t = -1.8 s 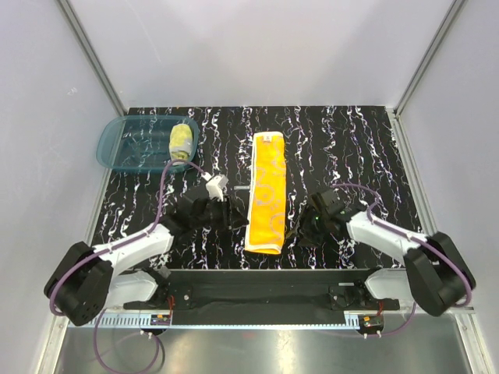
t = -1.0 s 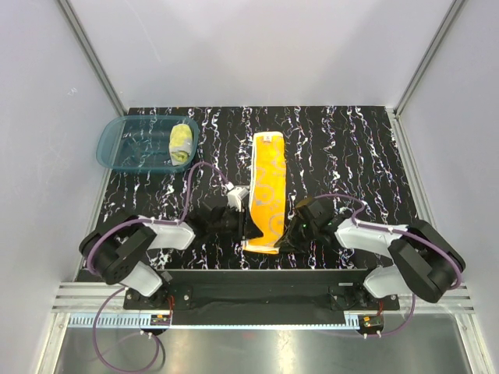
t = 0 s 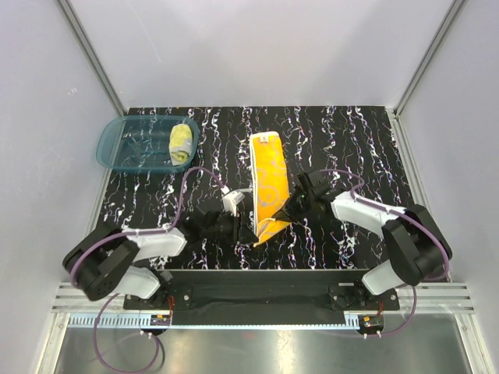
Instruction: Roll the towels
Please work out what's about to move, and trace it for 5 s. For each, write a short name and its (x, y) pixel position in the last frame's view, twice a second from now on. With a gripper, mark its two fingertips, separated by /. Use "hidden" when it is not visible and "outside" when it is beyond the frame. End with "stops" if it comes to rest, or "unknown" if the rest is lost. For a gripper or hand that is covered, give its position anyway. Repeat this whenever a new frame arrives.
orange patterned towel: (270, 187) (272, 185) (275, 182) (277, 182) (280, 182) (279, 182) (278, 182) (285, 191) (286, 195) (286, 197) (287, 203)
robot's left gripper: (255, 238)/(258, 239) (256, 227)/(260, 229) (273, 223)/(277, 225) (283, 227)/(287, 229) (289, 224)/(292, 226) (290, 225)/(293, 226) (290, 229)/(293, 230) (283, 220)/(299, 233) (281, 239)/(294, 262) (287, 245)/(288, 246) (293, 252)/(293, 253)
robot's right gripper: (274, 217)/(274, 217) (285, 212)/(285, 212) (296, 212)/(296, 212) (300, 216)/(300, 216) (301, 200)/(318, 217) (297, 219)/(311, 234) (299, 220)/(301, 222) (309, 234)/(309, 234) (308, 240)/(308, 240) (307, 242)/(307, 242) (306, 220)/(329, 234)

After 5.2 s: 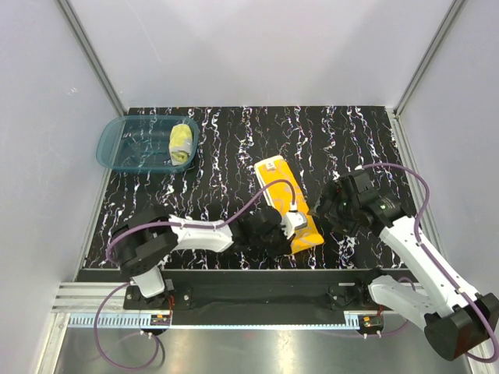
robot's left gripper: (291, 252)/(291, 253) (296, 253)/(297, 254) (291, 246)/(291, 246) (290, 246)/(290, 246) (287, 246)/(290, 245) (269, 227)/(279, 229) (277, 240)/(289, 262) (283, 238)/(293, 257) (288, 246)/(290, 251) stops
robot's right gripper: (310, 213)/(333, 227) (310, 228)/(331, 242) (304, 231)/(319, 242) (299, 233)/(314, 243) (297, 227)/(300, 229) (300, 232)/(300, 232) (298, 239)/(298, 239) (297, 244)/(297, 244) (293, 241)/(303, 246) (308, 218)/(325, 226) (311, 231)/(327, 239)

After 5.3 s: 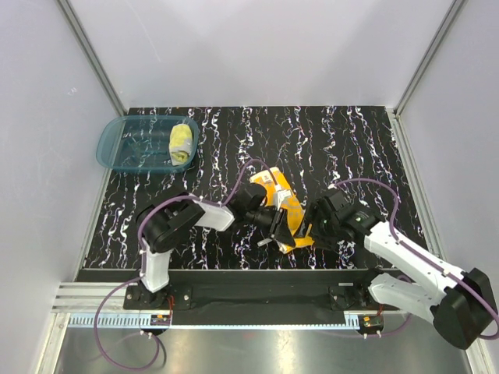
orange patterned towel: (281, 210) (282, 210) (282, 211) (282, 211) (282, 211) (284, 212) (290, 213) (296, 215) (311, 228) (320, 239) (316, 245)
robot's left gripper: (293, 244)/(296, 245) (294, 244)/(296, 244) (292, 246)/(294, 245) (289, 245)/(293, 244) (280, 234)/(291, 251) (283, 245)/(291, 266) (291, 244)/(296, 257) (297, 251)/(297, 252) (307, 252)/(308, 253) (316, 259)/(316, 260) (297, 265)/(297, 266)
robot's right gripper: (295, 236)/(313, 244) (296, 235)/(314, 247) (299, 240)/(309, 247) (305, 242)/(305, 242) (308, 243)/(308, 243) (307, 244)/(307, 244) (306, 247)/(306, 247) (305, 245)/(316, 251) (318, 228)/(343, 242) (329, 230)/(355, 245) (327, 225)/(352, 239)

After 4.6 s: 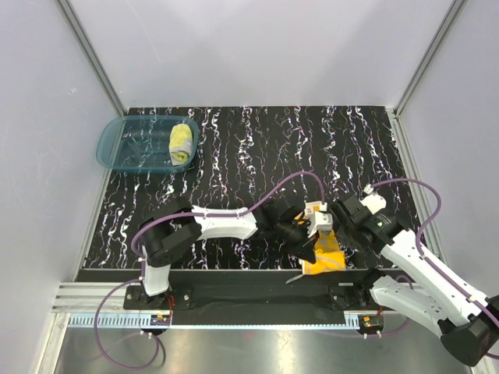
orange patterned towel: (320, 240) (315, 246) (314, 250) (317, 252) (314, 251) (300, 249) (300, 250) (300, 251) (298, 252) (293, 241) (288, 227)
robot's left gripper: (314, 260)/(314, 261) (298, 268)/(298, 268) (307, 280)/(307, 281) (306, 278)/(310, 285) (300, 262)/(311, 270) (278, 228)/(293, 235) (264, 210)/(280, 214) (246, 215)/(264, 219) (238, 220)/(256, 225) (231, 215)/(251, 220) (226, 217)/(246, 219)
robot's right gripper: (329, 231)/(355, 246) (328, 224)/(353, 239) (349, 210)/(372, 231) (339, 207)/(363, 224) (325, 212)/(349, 225) (316, 232)/(331, 239) (290, 267)/(310, 269) (289, 280)/(301, 280) (283, 286)/(283, 286) (281, 244)/(281, 244) (267, 229)/(267, 229)

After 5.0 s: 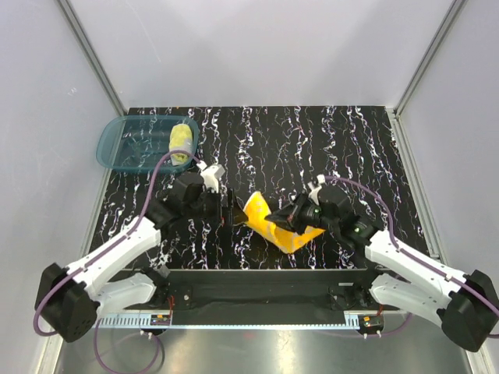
orange patterned towel: (288, 226) (285, 241) (283, 238) (287, 242) (287, 242) (287, 243) (289, 243) (285, 242) (280, 242) (258, 242) (259, 241)
robot's left gripper: (227, 215)/(247, 218) (220, 241)/(239, 238) (227, 271)/(248, 268) (232, 266)/(253, 261) (237, 269)/(258, 264) (235, 262)/(255, 256) (238, 270)/(258, 264) (251, 264)/(261, 261) (248, 247)/(248, 247) (230, 240)/(231, 240) (234, 231)/(235, 231)
robot's right gripper: (267, 218)/(267, 218) (263, 261)/(263, 261) (252, 261)/(252, 261) (289, 270)/(289, 270) (276, 256)/(276, 256) (272, 269)/(272, 269) (280, 260)/(280, 260) (283, 266)/(283, 266) (266, 263)/(266, 263) (229, 255)/(230, 256) (228, 244)/(242, 253)

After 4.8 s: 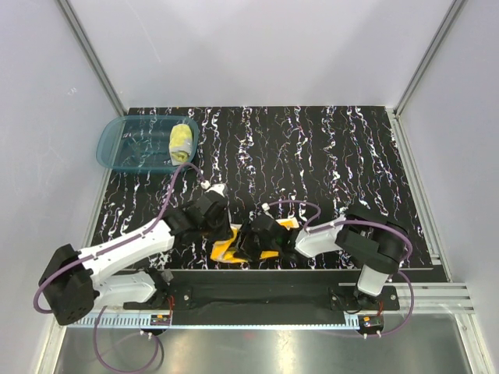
orange patterned towel: (257, 242) (264, 240) (267, 232) (276, 232) (281, 232) (277, 227) (275, 224) (276, 225) (268, 219) stops
robot's left gripper: (231, 235)/(233, 235) (240, 231)/(241, 231) (234, 213)/(235, 214) (248, 209)/(249, 209) (252, 206)/(272, 216) (218, 194)/(245, 196) (224, 210)/(243, 204) (231, 217)/(242, 211) (232, 209)/(232, 209) (244, 209)/(244, 209) (257, 223)/(260, 225)
robot's right gripper: (225, 247)/(234, 254) (241, 245)/(263, 253) (282, 238)/(305, 247) (294, 238)/(317, 248) (299, 234)/(320, 241) (304, 236)/(325, 243) (299, 236)/(321, 243) (301, 235)/(323, 243) (303, 235)/(324, 244) (311, 235)/(332, 244) (321, 237)/(343, 248)

